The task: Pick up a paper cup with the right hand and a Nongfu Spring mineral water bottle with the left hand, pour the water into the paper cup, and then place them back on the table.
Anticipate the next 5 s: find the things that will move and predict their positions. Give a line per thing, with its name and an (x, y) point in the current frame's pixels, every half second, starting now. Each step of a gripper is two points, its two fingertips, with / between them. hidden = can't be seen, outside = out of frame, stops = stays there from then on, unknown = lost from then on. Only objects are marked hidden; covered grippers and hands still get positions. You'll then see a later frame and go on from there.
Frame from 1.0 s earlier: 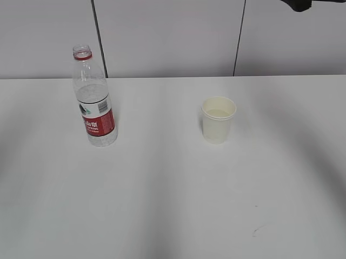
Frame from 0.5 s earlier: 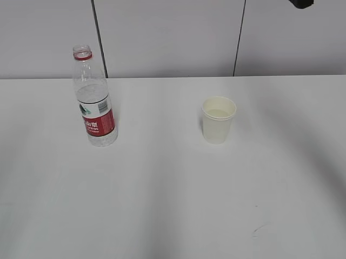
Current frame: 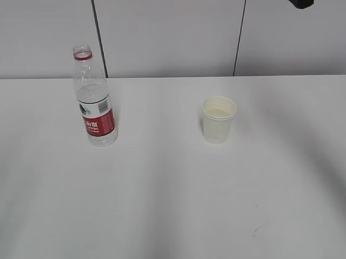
robot's right gripper: outside outside outside outside outside outside (322, 36)/outside outside outside outside outside

